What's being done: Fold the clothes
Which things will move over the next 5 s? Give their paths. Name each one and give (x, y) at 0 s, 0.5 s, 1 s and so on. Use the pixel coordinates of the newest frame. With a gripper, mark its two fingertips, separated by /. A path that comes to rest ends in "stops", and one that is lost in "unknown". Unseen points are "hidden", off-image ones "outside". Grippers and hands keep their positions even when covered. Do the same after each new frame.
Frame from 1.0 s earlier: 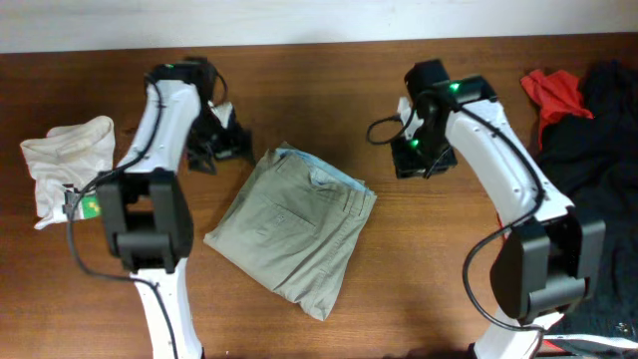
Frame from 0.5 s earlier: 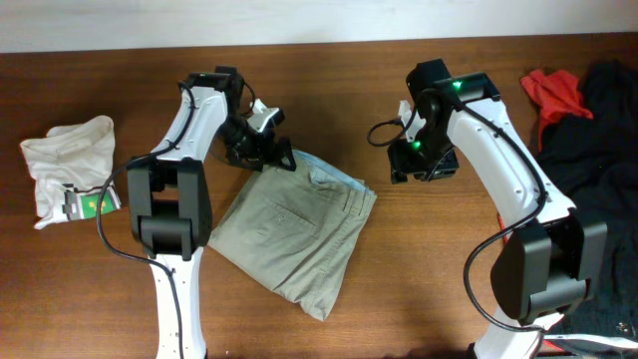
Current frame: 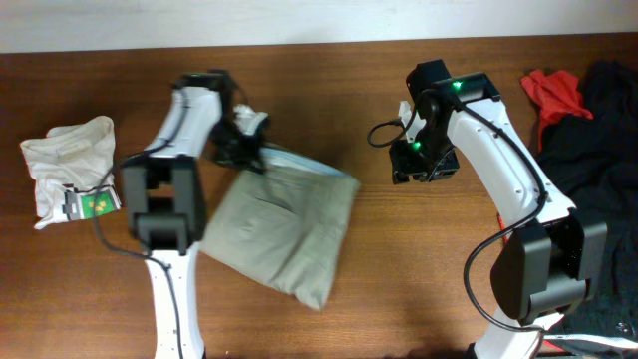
folded khaki shorts: (283, 225) (129, 168) (86, 162) stops
robot's left gripper: (266, 172)/(267, 172) (38, 109)/(42, 108) (63, 104)/(110, 86) (180, 164)/(232, 164) (152, 215)/(214, 222) (161, 274)/(220, 281) (161, 274)/(220, 281) (161, 274)/(220, 281) (161, 274)/(220, 281) (173, 257)/(228, 264) (171, 226)/(226, 230)
robot's right gripper: (395, 182)/(419, 179) (395, 182)/(420, 179) (377, 172)/(420, 168) (451, 144)/(503, 149) (470, 225)/(527, 227) (469, 236)/(527, 238) (438, 222)/(491, 211) (434, 223)/(484, 214) stops

